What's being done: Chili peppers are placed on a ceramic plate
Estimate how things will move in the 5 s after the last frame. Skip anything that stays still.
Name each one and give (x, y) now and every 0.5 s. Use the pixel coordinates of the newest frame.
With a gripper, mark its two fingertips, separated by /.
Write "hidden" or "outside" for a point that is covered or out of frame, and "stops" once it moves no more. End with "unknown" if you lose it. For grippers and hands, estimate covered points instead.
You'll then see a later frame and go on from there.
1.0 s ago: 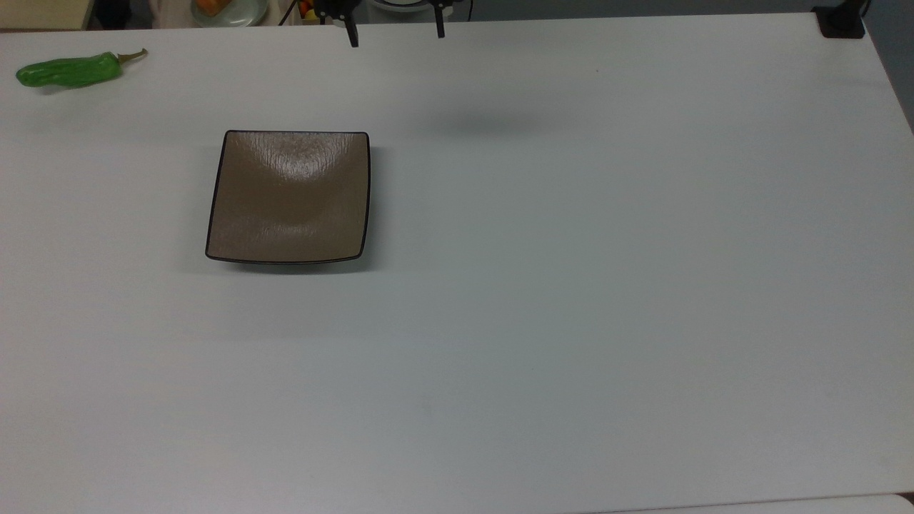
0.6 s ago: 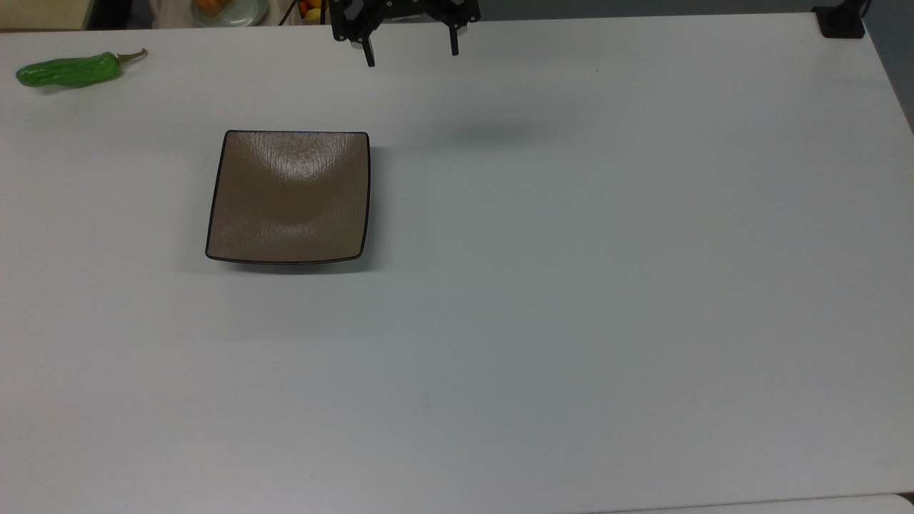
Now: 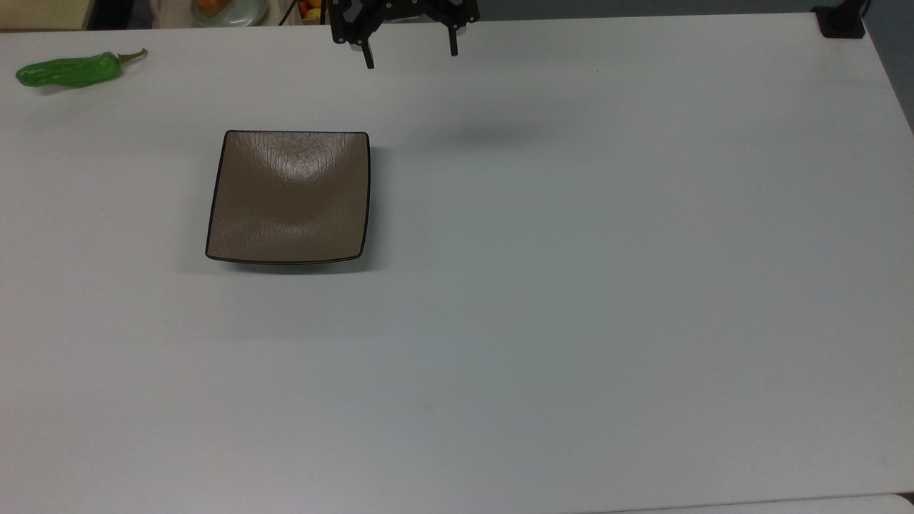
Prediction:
green chili pepper: (76, 70) (76, 70) (76, 70) (76, 70) (76, 70) (76, 70) (76, 70) (76, 71) (82, 80) (109, 95) (177, 117)
gripper: (370, 61)/(447, 47) (282, 57)/(359, 44) (138, 36)/(207, 41) (76, 19)/(128, 36) (66, 37)/(107, 60) (73, 51)/(110, 77) (83, 77)/(119, 104) (95, 90)/(123, 110) (109, 107)/(124, 117) (112, 111)/(132, 117) (186, 139)/(211, 140)

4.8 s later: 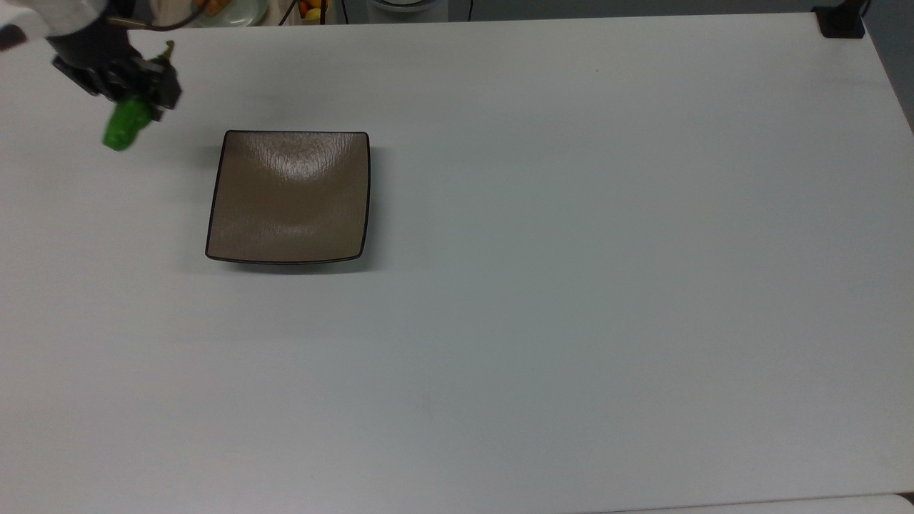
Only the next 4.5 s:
green chili pepper: (139, 104) (246, 142) (285, 166) (285, 183) (288, 189) (294, 193) (304, 198) stops
gripper: (152, 124)/(175, 128) (251, 160)/(276, 158) (286, 182)/(310, 181) (286, 204)/(310, 204) (291, 212)/(314, 212) (299, 216)/(323, 216) (293, 218)/(333, 217) (276, 214)/(337, 213) (275, 139)/(344, 135) (338, 17)/(418, 8)

